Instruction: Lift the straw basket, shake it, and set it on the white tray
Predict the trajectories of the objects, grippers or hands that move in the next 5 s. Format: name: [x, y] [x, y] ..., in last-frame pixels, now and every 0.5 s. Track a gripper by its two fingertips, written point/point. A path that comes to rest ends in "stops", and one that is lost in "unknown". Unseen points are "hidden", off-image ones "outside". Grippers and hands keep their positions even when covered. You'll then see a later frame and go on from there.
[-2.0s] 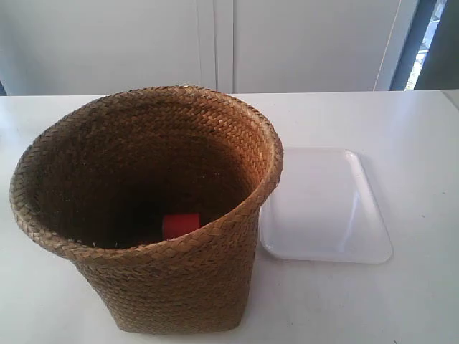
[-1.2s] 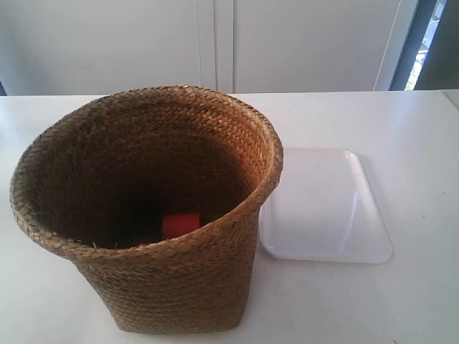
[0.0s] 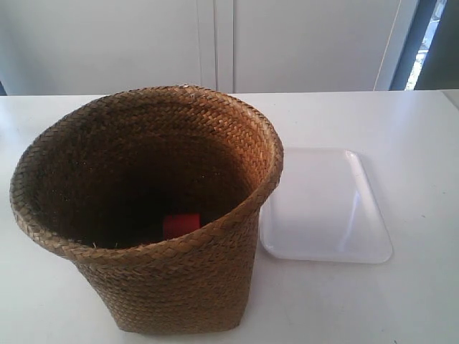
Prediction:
robot's left gripper: outside [10, 127]/[13, 127] [4, 124]/[7, 124] [27, 85]/[52, 82] [33, 114]/[69, 108] [31, 139]/[80, 131] [30, 142]/[79, 135] [31, 146]/[79, 139] [42, 157]/[89, 148] [52, 164]/[98, 155] [62, 173]/[106, 163]
robot's right gripper: outside [405, 87]/[405, 87] [364, 32]/[371, 34] [309, 74]/[348, 87] [296, 60]/[338, 82] [261, 86]/[307, 104] [255, 77]/[304, 94] [236, 138]/[294, 134] [233, 153]/[290, 149] stops

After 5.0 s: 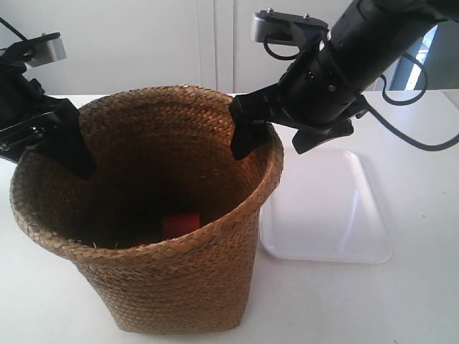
woven straw basket: [148, 208] [148, 208] [148, 208] [151, 208] [150, 204] [150, 187] [141, 137] [148, 145] [158, 135] [156, 131] [146, 102]
pile of red cylinders: [176, 247] [176, 247] [176, 247] [178, 247] [177, 246] [174, 239] [169, 202] [178, 201] [183, 184] [185, 184] [183, 152]
robot's left gripper: [62, 173]/[106, 163] [70, 176]/[112, 166] [70, 175]/[112, 166] [89, 168]/[100, 165] [90, 167]/[102, 164] [90, 152]/[102, 150] [70, 106]/[83, 103] [75, 117]/[87, 113] [99, 99]/[111, 96] [92, 99]/[104, 98] [88, 90]/[101, 89]
robot's right gripper: [233, 156]/[290, 152] [233, 157]/[289, 154] [230, 169]/[285, 166] [242, 166]/[266, 166] [236, 167]/[260, 168] [232, 153]/[256, 154] [231, 127]/[257, 122] [236, 130]/[261, 125] [234, 122]/[260, 116] [238, 127]/[263, 121] [238, 124]/[263, 117]

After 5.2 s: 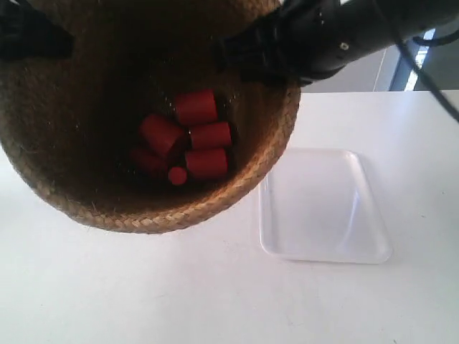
woven straw basket: [142, 90] [146, 134] [138, 116] [132, 102] [137, 131] [140, 134] [139, 146] [132, 97] [133, 144] [137, 104] [138, 85]
pile of red cylinders: [183, 139] [179, 205] [186, 176] [182, 171] [174, 207] [176, 203] [171, 226] [180, 178] [181, 211] [187, 179] [178, 171]
robot's left gripper: [66, 45]/[79, 43] [76, 55]/[88, 53] [83, 95]/[95, 93] [85, 88]/[97, 86] [77, 30]/[89, 27] [95, 64]/[107, 61] [82, 84]/[95, 82] [76, 75]/[89, 73] outside [69, 60]/[81, 58] [69, 84]/[82, 83]
robot's right gripper: [237, 85]/[265, 80] [238, 110]/[265, 104] [235, 140]/[261, 133] [237, 134]/[263, 127] [211, 75]/[241, 68] [224, 120]/[252, 113] [234, 126]/[262, 118] [236, 125]/[263, 117] [228, 30]/[262, 24] [240, 114]/[268, 104] [249, 122]/[277, 111]

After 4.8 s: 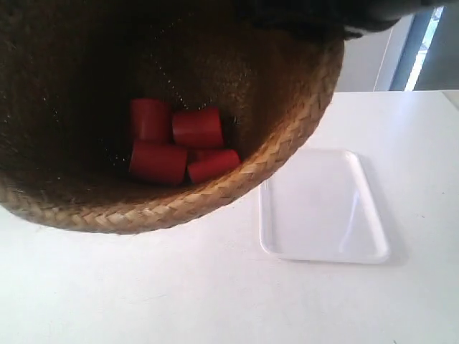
woven straw basket: [140, 52] [136, 135] [138, 136] [142, 137] [197, 116] [251, 96] [306, 75] [321, 87] [335, 102] [340, 115] [339, 125]
pile of red cylinders: [183, 143] [171, 213] [196, 172] [179, 206] [219, 188] [258, 170] [298, 153] [308, 164] [321, 176] [329, 185] [331, 193]
robot's left gripper: outside [65, 75]/[78, 74] [81, 44]/[93, 42] [90, 53]/[102, 50] outside [186, 27]/[198, 21] [234, 24]/[247, 16] [253, 56]/[265, 50] [275, 69]/[288, 62] [277, 79]/[289, 73] [278, 91]/[290, 86]
robot's right gripper: [241, 31]/[274, 22] [241, 106]/[269, 96] [225, 120]/[253, 113] [227, 124]/[255, 118] [310, 19]/[339, 18] [317, 76]/[343, 74] [360, 37]/[387, 36] [375, 68]/[401, 67] [387, 82]/[412, 79] [381, 97]/[404, 93] [380, 104]/[403, 101]

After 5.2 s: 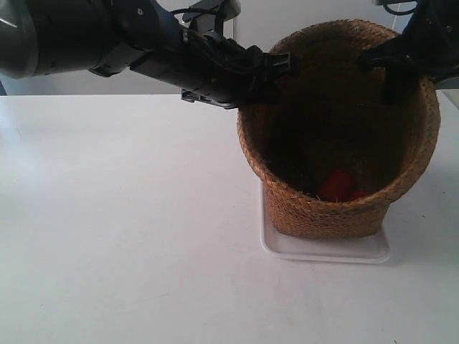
woven straw basket: [339, 128] [339, 128] [339, 129] [341, 130] [344, 131] [348, 133] [341, 135] [336, 136] stops
robot's left gripper: [278, 93]/[290, 88] [278, 93]/[290, 88] [266, 95]/[306, 76] [266, 87]/[309, 66] [264, 79]/[308, 59] [262, 80]/[306, 63] [224, 67]/[264, 48] outside outside outside outside
robot's right gripper: [379, 105]/[402, 102] [378, 103]/[401, 99] [362, 100]/[404, 94] [363, 83]/[407, 77] [370, 66]/[415, 60] [384, 30]/[432, 24] [386, 28]/[435, 22] outside outside stops

